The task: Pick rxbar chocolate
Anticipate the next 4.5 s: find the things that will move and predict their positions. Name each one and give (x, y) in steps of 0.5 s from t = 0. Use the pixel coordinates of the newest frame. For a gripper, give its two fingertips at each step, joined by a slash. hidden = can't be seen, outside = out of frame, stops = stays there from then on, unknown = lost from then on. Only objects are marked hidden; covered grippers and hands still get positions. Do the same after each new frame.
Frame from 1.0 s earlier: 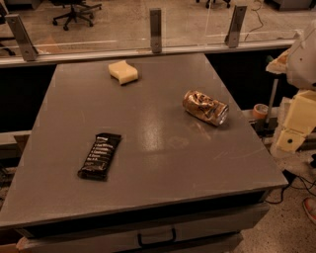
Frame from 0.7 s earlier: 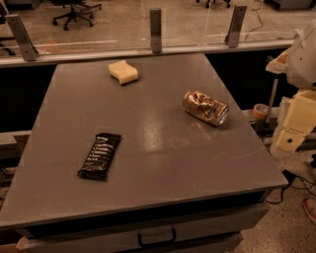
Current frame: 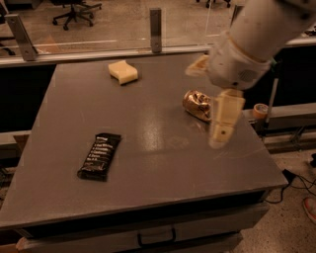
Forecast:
black rxbar chocolate bar: (100, 157) (100, 157) (100, 157) (100, 157) (100, 157) (100, 156) (99, 156) (96, 151) (92, 143) (88, 139)
robot gripper: (187, 72)/(216, 145) (164, 73)/(198, 144) (141, 74)/(181, 143) (122, 87)/(157, 147) (110, 98)/(136, 154) (103, 107)/(122, 160) (96, 113)/(107, 163) (94, 116)/(103, 158) (92, 121)/(98, 150) (91, 123)/(96, 143)

